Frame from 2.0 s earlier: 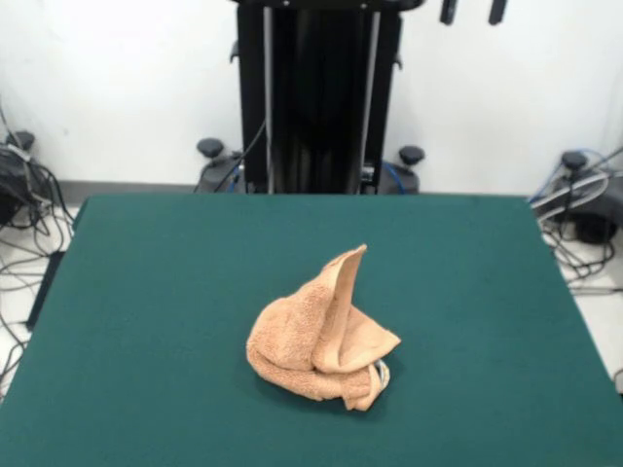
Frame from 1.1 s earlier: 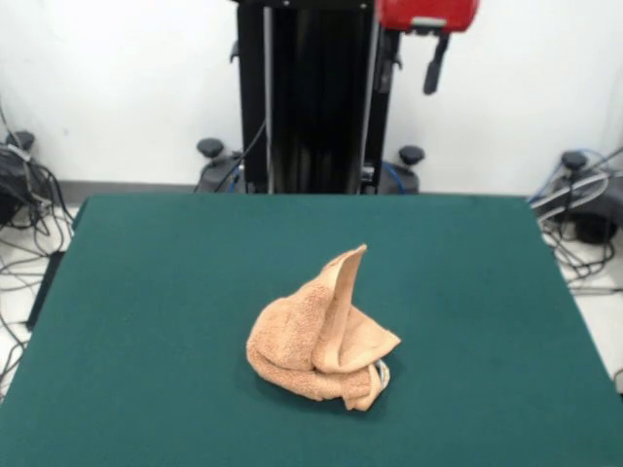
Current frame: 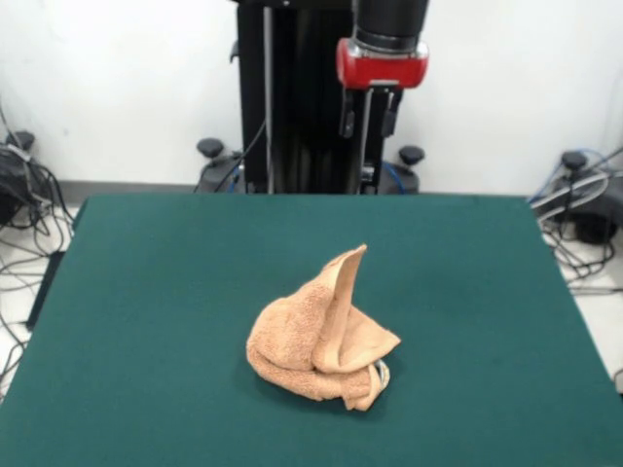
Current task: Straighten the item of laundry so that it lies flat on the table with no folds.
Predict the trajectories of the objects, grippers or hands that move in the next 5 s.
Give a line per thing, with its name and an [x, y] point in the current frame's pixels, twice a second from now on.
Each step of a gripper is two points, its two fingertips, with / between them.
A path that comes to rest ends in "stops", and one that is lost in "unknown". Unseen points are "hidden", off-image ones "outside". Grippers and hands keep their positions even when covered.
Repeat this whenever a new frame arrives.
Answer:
gripper: [386, 134]/[356, 136] [385, 137]/[355, 138] [377, 150]/[347, 152] [373, 179]/[343, 181] [383, 205]/[354, 209] [379, 209]/[350, 213] [371, 215]/[342, 219] [369, 228]/[338, 231] [373, 232]/[341, 234] [363, 243]/[328, 241] [353, 246]/[318, 237]

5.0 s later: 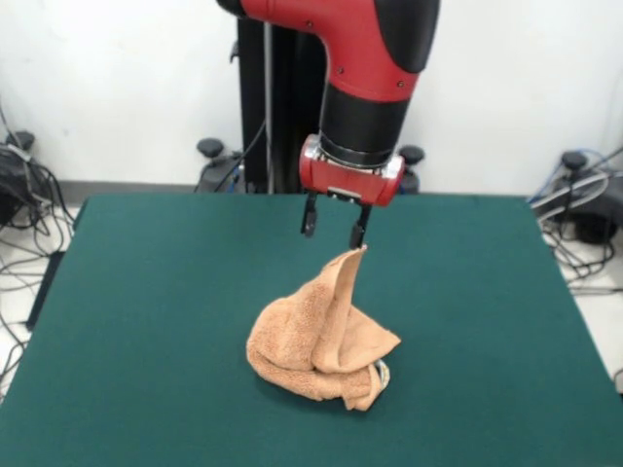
gripper: [352, 246]/[318, 238] [368, 248]/[335, 237] [355, 247]/[325, 235] [341, 244]/[312, 232] [337, 239]/[309, 227] [346, 237]/[317, 225] [345, 235]/[316, 223] [345, 239]/[315, 226] [345, 246]/[315, 234] [346, 252]/[315, 240] [345, 260]/[314, 248]

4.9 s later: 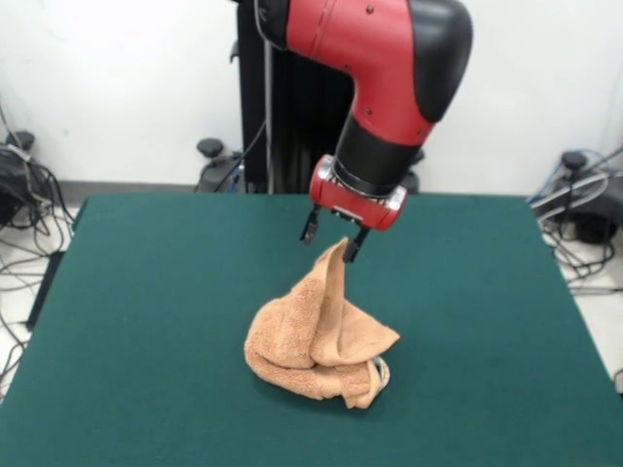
peach towel: [317, 338] [317, 338] [317, 338] [317, 338] [317, 338] [317, 338] [316, 338] [316, 338] [317, 335] [321, 324] [334, 299]
gripper: [345, 259]/[314, 247] [343, 264]/[313, 252] [341, 266]/[312, 254] [341, 267]/[312, 255] [342, 267]/[312, 255] [339, 263]/[315, 254] [327, 259]/[327, 259] [326, 259]/[326, 259] [328, 258]/[328, 258] [328, 231]/[328, 231] [339, 192]/[339, 192]

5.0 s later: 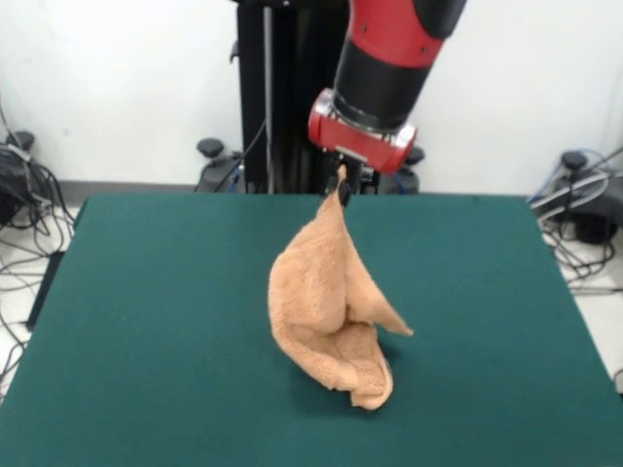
peach towel: [330, 303] [366, 264] [392, 215] [380, 171] [348, 151] [342, 159] [330, 197] [334, 208] [349, 211] [346, 222] [357, 232]
gripper: [336, 206]/[336, 206] [357, 162]/[357, 162] [409, 100]/[409, 100] [412, 9]/[412, 9] outside outside [357, 4]/[357, 4] [351, 17]/[351, 17] [367, 21]/[367, 21] [372, 35]/[372, 35] [372, 49]/[372, 49]

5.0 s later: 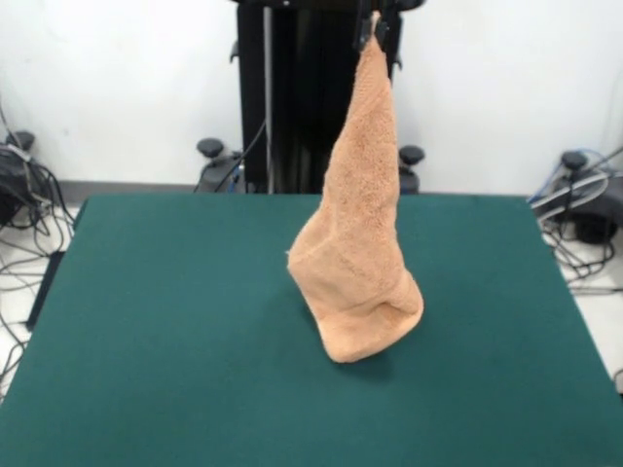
peach towel: [359, 233] [369, 249] [383, 259] [411, 279] [416, 285] stops
gripper: [374, 54]/[374, 54] [393, 77]/[393, 77] [428, 96]/[428, 96] [452, 101]/[416, 101] [450, 101]/[414, 101] [422, 104]/[386, 103] [411, 117]/[376, 116] [411, 136]/[375, 135] [398, 154]/[364, 154] [397, 183]/[363, 184] [401, 208]/[367, 210]

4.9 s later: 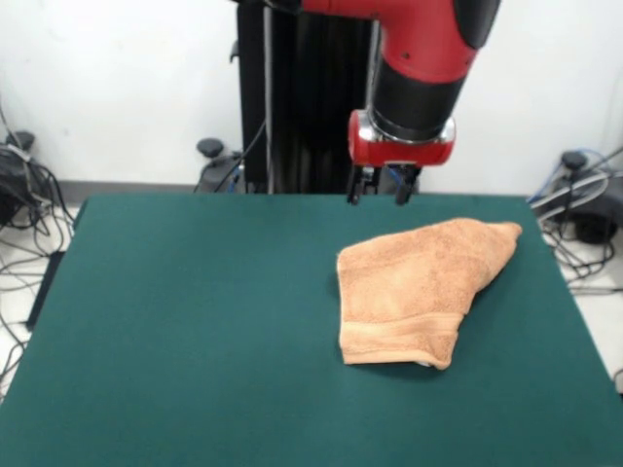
gripper: [399, 202]/[365, 203] [399, 221]/[365, 224] [412, 233]/[380, 238] [426, 250]/[395, 259] [440, 244]/[414, 259] [438, 259]/[415, 278] [439, 279]/[415, 298] [422, 310]/[397, 329] [406, 316]/[380, 335] [404, 325]/[378, 344] [413, 340]/[387, 360]

